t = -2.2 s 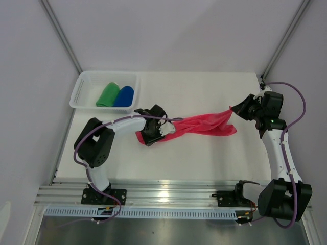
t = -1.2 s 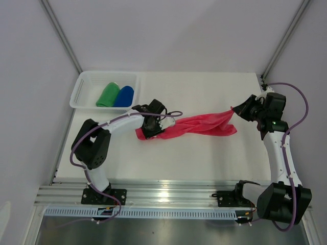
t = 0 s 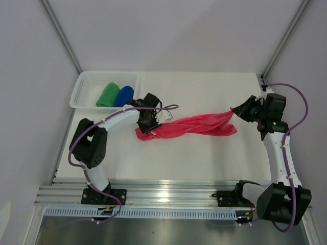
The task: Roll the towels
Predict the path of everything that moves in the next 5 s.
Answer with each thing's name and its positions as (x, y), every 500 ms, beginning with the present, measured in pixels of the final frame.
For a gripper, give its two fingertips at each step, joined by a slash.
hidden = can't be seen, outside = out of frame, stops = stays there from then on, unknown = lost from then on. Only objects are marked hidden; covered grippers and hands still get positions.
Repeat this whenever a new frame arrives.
red towel: (190, 127) (190, 127) (203, 72) (199, 99) (192, 124) (190, 127) (189, 129) stops
robot's left gripper: (145, 129)/(147, 133) (149, 130)/(149, 130) (137, 55)/(137, 55) (147, 102)/(147, 102) (139, 147)/(139, 147) (136, 139)/(136, 139) (137, 127)/(137, 127) (137, 126)/(137, 126) (136, 118)/(139, 121) (141, 124)/(143, 125) (140, 129)/(142, 131)
robot's right gripper: (233, 110)/(233, 110) (236, 108)/(236, 108) (275, 52)/(275, 52) (256, 100)/(256, 100) (237, 141)/(237, 141) (242, 132)/(242, 132) (242, 117)/(242, 117) (239, 115)/(239, 115) (239, 110)/(243, 114) (222, 114)/(222, 114) (197, 123)/(197, 123)

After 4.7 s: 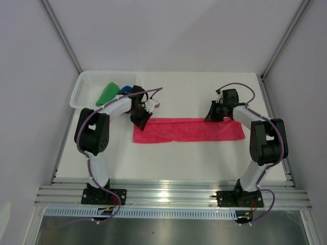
robot's left gripper: (142, 129)/(143, 130) (138, 130)/(140, 132) (138, 130)/(140, 132) (138, 140)/(140, 145) (137, 141)/(138, 144) (137, 142)/(137, 142) (137, 143)/(137, 143) (136, 146)/(138, 151) (131, 134)/(135, 138) (131, 136)/(136, 139) (133, 136)/(138, 139)
robot's right gripper: (205, 120)/(205, 120) (197, 122)/(197, 122) (197, 115)/(197, 115) (217, 108)/(217, 108) (237, 133)/(237, 133) (240, 137)/(244, 141) (245, 143)/(245, 143) (244, 146)/(247, 150) (248, 131)/(255, 137) (238, 132)/(242, 135) (241, 134)/(247, 138)

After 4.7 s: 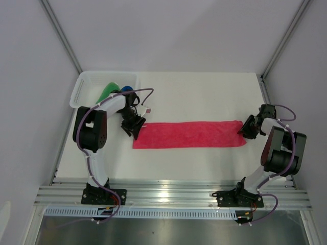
red towel: (190, 135) (190, 135) (190, 135) (189, 135) (188, 130) (200, 117) (201, 116) (201, 116) (195, 118) (181, 129) (177, 137)
robot's left gripper: (131, 136)/(137, 139) (135, 136)/(140, 139) (133, 139)/(136, 141) (112, 136)/(117, 138) (106, 137)/(111, 139) (102, 133)/(107, 135) (103, 130)/(109, 132) (106, 127)/(111, 128) (106, 126)/(112, 128) (107, 126)/(112, 128) (133, 132)/(136, 138)
robot's right gripper: (238, 133)/(242, 135) (243, 129)/(250, 133) (197, 122)/(197, 122) (144, 140)/(144, 140) (147, 123)/(147, 123) (175, 90)/(175, 90) (203, 70)/(203, 70) (222, 145)/(222, 145) (205, 146)/(205, 146) (168, 168)/(168, 168) (158, 151)/(164, 149)

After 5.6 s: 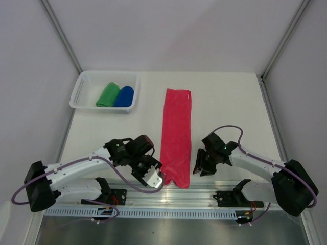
red towel: (177, 137) (177, 137) (177, 137) (177, 137) (177, 137) (177, 136) (177, 135) (177, 132) stops
robot's left gripper: (155, 168)/(148, 178) (168, 178)/(160, 186) (168, 181)/(166, 184) (167, 181)/(161, 187) (169, 178)/(163, 184) (165, 178)/(165, 178) (166, 165)/(166, 165) (167, 151)/(167, 151) (169, 148)/(169, 148) stops
robot's right gripper: (193, 173)/(200, 175) (187, 176)/(193, 178) (188, 181)/(194, 183) (186, 184)/(191, 186) (188, 182)/(188, 182) (190, 175)/(190, 175) (189, 160)/(194, 160) (187, 153)/(192, 150) (180, 161)/(185, 157) (178, 165)/(182, 163) (180, 163)/(182, 162)

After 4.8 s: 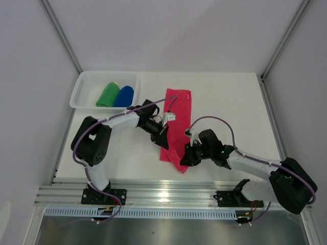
robot's left gripper: (168, 148)/(168, 148) (168, 149)/(168, 149) (169, 150)/(169, 150) (168, 152)/(168, 152) (168, 152)/(168, 152) (169, 151)/(169, 156) (170, 153)/(170, 153) (169, 153)/(169, 153) (167, 156)/(167, 156) (165, 152)/(165, 152) (166, 149)/(166, 149)
robot's right gripper: (180, 164)/(181, 163) (178, 164)/(182, 162) (175, 161)/(180, 158) (173, 160)/(177, 156) (175, 159)/(175, 159) (175, 159)/(175, 159) (176, 159)/(176, 158) (179, 166)/(181, 165) (184, 163)/(184, 163) (185, 152)/(185, 152) (186, 149)/(186, 149)

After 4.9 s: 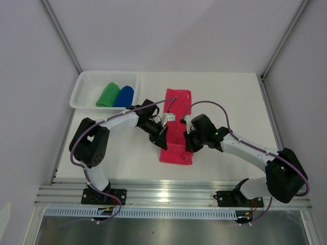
red towel: (177, 128) (174, 137) (172, 143) (172, 143) (173, 136) stops
robot's left gripper: (167, 149)/(167, 149) (159, 160)/(159, 160) (152, 176)/(152, 176) (161, 142)/(161, 142) (164, 119)/(164, 119) (165, 115)/(165, 115) (163, 115)/(163, 115) (163, 109)/(166, 111) (153, 121)/(155, 122) (148, 119)/(151, 120) (148, 119)/(151, 120)
robot's right gripper: (187, 149)/(187, 149) (180, 163)/(180, 163) (175, 184)/(175, 184) (181, 135)/(181, 135) (185, 118)/(185, 118) (186, 113)/(186, 113) (188, 114)/(188, 114) (189, 117)/(193, 114) (187, 101)/(193, 100) (176, 111)/(182, 110) (175, 115)/(178, 115)

